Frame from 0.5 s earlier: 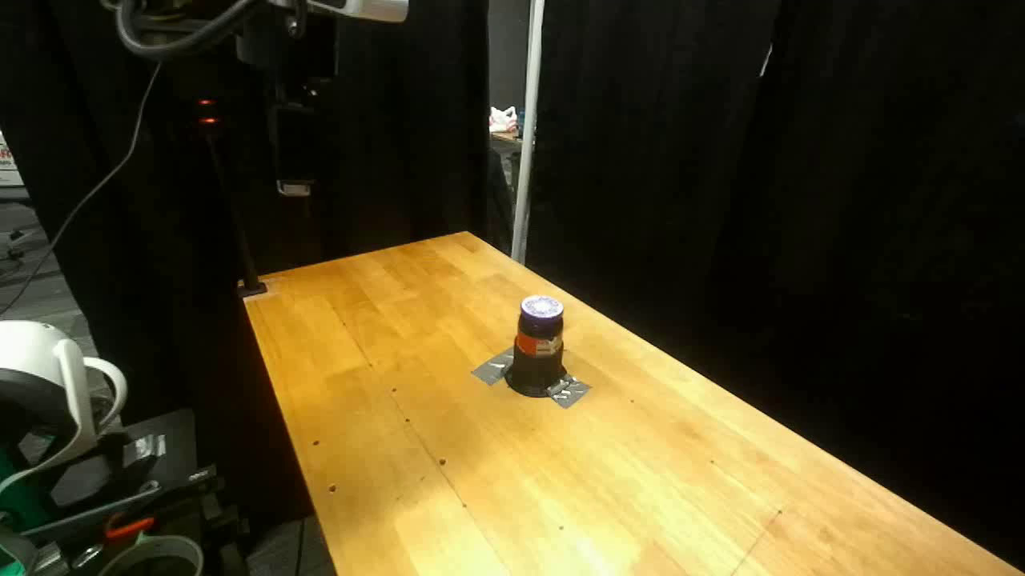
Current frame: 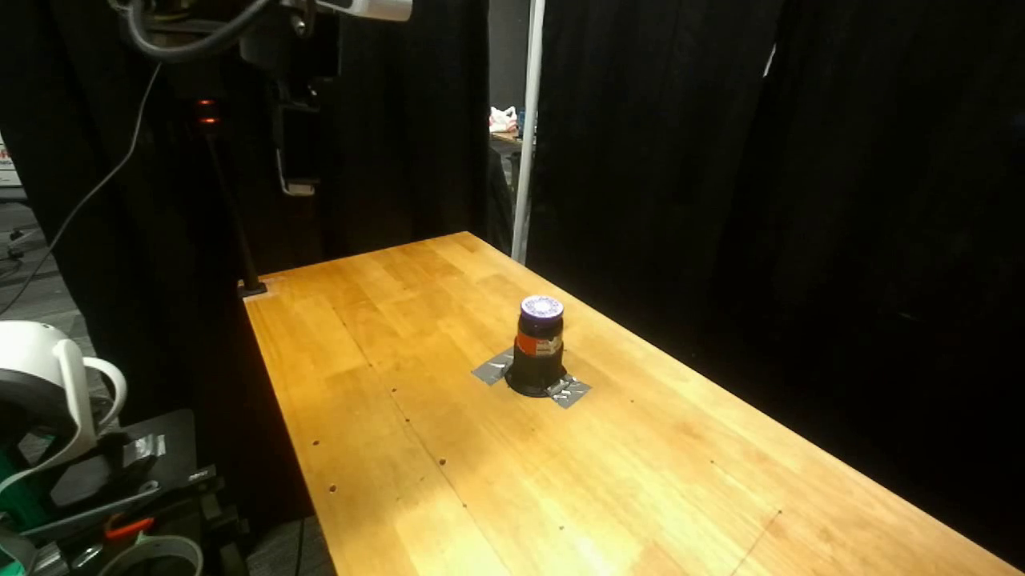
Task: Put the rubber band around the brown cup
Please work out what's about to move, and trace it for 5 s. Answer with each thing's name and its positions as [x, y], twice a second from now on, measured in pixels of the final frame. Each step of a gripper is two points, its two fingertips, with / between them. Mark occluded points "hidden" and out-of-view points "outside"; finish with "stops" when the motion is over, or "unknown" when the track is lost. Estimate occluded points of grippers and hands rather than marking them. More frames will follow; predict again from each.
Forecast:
thin rubber band: [298, 187] [402, 223] [496, 257] [529, 278] [561, 298] [555, 311] [540, 312] [526, 302] [517, 306] [521, 323] [530, 326]
gripper: [304, 214]/[295, 175] [416, 269]/[379, 225] [518, 287]/[478, 251] [577, 308]/[535, 280] [590, 326]/[548, 297] [570, 340]/[531, 309] [552, 342]/[514, 311] [539, 331]/[500, 303] [522, 337]/[483, 309] [531, 350]/[497, 330] [515, 345]/[505, 339]

